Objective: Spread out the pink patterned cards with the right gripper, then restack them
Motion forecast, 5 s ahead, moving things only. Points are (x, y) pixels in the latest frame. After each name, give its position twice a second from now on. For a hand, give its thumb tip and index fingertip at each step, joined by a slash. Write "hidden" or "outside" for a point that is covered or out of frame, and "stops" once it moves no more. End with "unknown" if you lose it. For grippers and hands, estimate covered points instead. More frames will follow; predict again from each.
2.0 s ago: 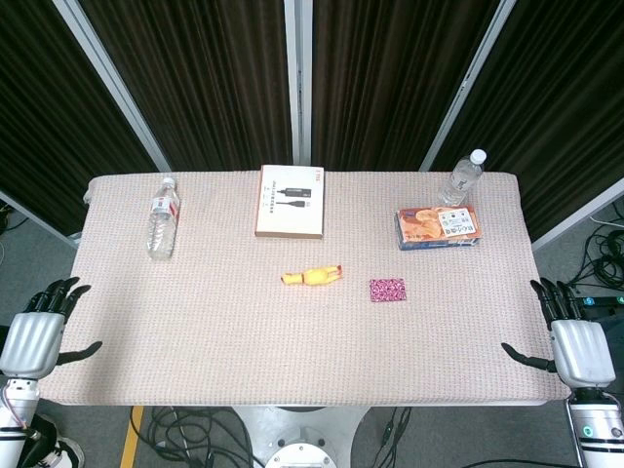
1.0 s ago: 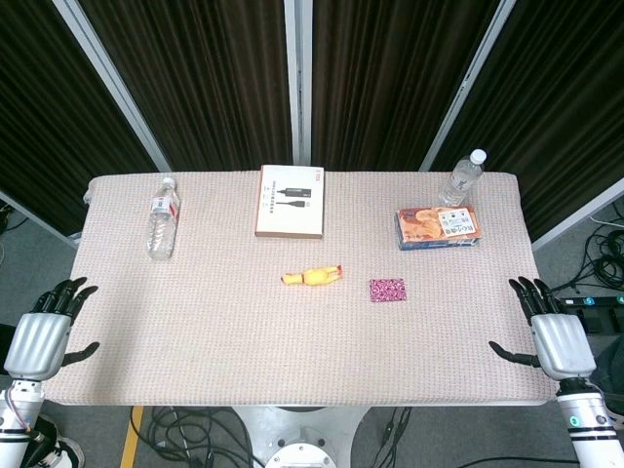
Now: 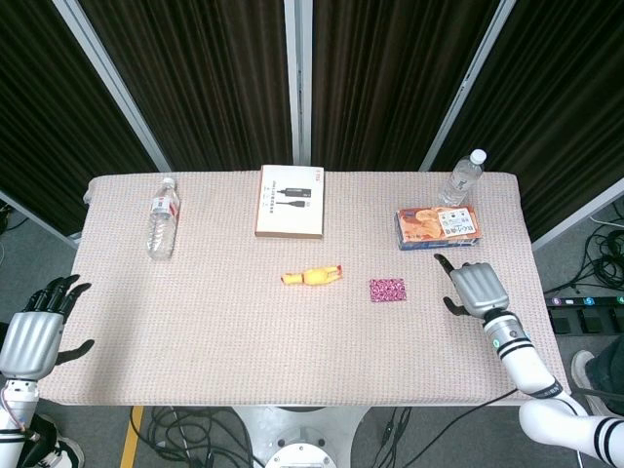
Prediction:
pink patterned card: (388, 290) (388, 290) (388, 290) (388, 290) (388, 290) (388, 290) (388, 290) (387, 291) (387, 295) (388, 302) (390, 309)
right robot hand: (445, 298)/(435, 255) (436, 292)/(425, 266) (422, 291)/(411, 274) (408, 292)/(395, 276) (402, 293)/(391, 280) (403, 293)/(393, 282) (403, 292)/(394, 283) (402, 294)/(393, 284) (400, 298)/(391, 287) (401, 305)/(393, 295) (404, 312)/(394, 301)

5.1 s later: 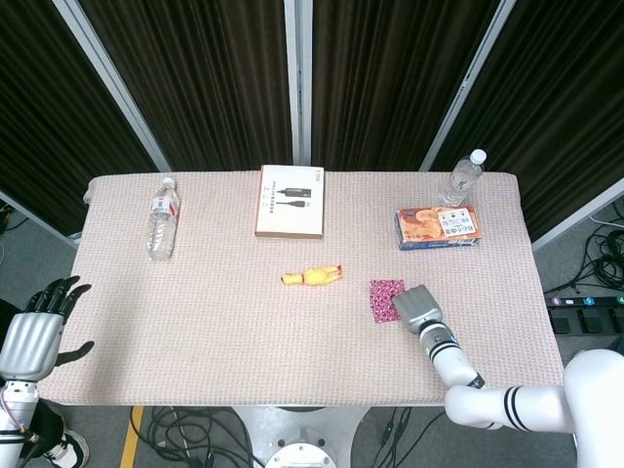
pink patterned card: (390, 310) (390, 310) (390, 310) (389, 313) (386, 318) (384, 321) stops
right robot hand: (405, 313)/(395, 302) (405, 310)/(396, 299) (405, 305)/(397, 292) (403, 310)/(395, 298) (400, 314)/(390, 304) (398, 316)/(387, 306) (396, 316)/(385, 305) (393, 309)/(382, 296) (391, 306)/(380, 294) (397, 304)/(387, 293) (408, 303)/(398, 291)

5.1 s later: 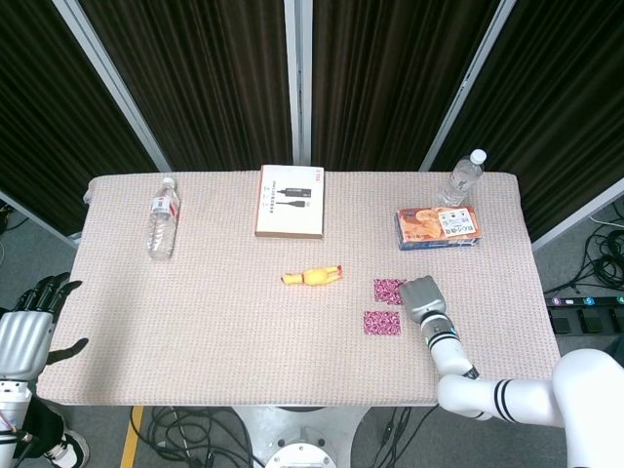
pink patterned card: (401, 293) (407, 293) (407, 293) (410, 293) (419, 294) (422, 294) (422, 294) (427, 296) (434, 298) stops
right robot hand: (410, 303)/(401, 291) (421, 302)/(411, 290) (409, 301)/(398, 288) (414, 302)/(405, 290) (426, 302)/(416, 289) (415, 300)/(404, 285) (408, 301)/(396, 286) (415, 302)/(405, 287) (425, 301)/(415, 286) (412, 295)/(399, 267) (399, 297)/(391, 261)

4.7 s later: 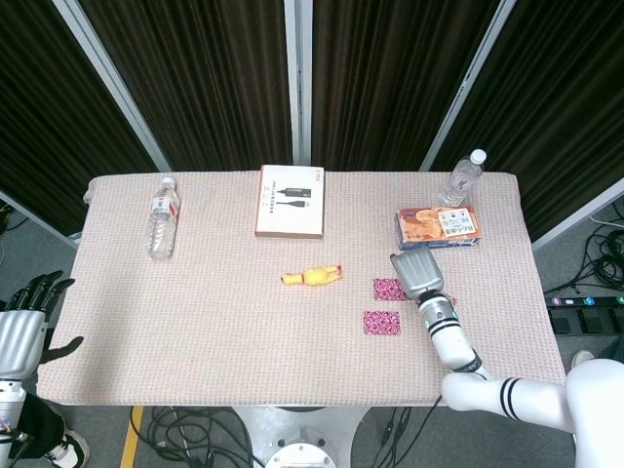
pink patterned card: (391, 290) (391, 290) (391, 290) (391, 290) (391, 290) (391, 290) (393, 291) (394, 292) (389, 292) (390, 308) (385, 319)
right robot hand: (407, 292)/(393, 260) (394, 299)/(389, 262) (396, 301)/(392, 266) (394, 305)/(392, 271) (387, 305)/(390, 268) (385, 306)/(390, 269) (393, 306)/(393, 275) (399, 305)/(394, 278) (395, 307)/(388, 278) (397, 325)/(390, 291) (392, 334)/(386, 301)

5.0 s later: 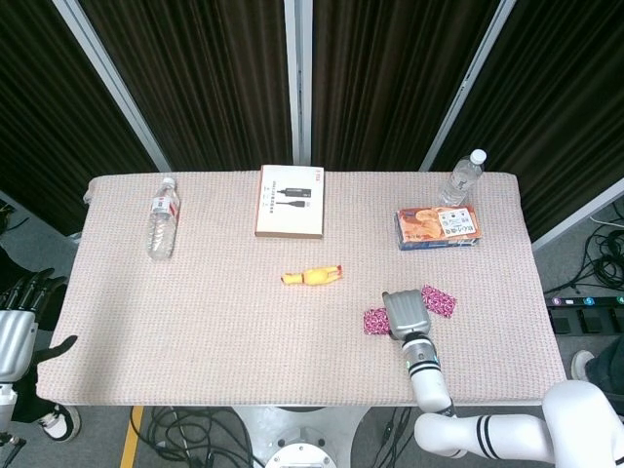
right robot hand: (392, 334)/(386, 301) (388, 338)/(383, 305) (385, 339)/(380, 305) (372, 338)/(379, 297) (408, 317)/(415, 276) (436, 312)/(451, 274) (437, 314)/(452, 280) (433, 315)/(449, 282) (438, 316)/(448, 284) (446, 317)/(448, 287) (442, 314)/(443, 283)

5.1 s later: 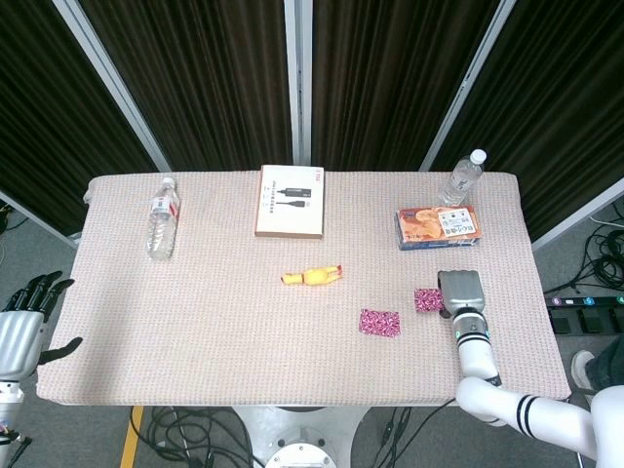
pink patterned card: (433, 299) (406, 307) (379, 320) stops
right robot hand: (441, 313)/(442, 283) (414, 322)/(412, 290) (392, 333)/(387, 301) (390, 334)/(385, 301) (392, 337)/(390, 303) (394, 339)/(393, 305) (387, 339)/(389, 304) (376, 337)/(390, 301) (382, 336)/(394, 299) (395, 330)/(407, 290) (424, 313)/(439, 268)

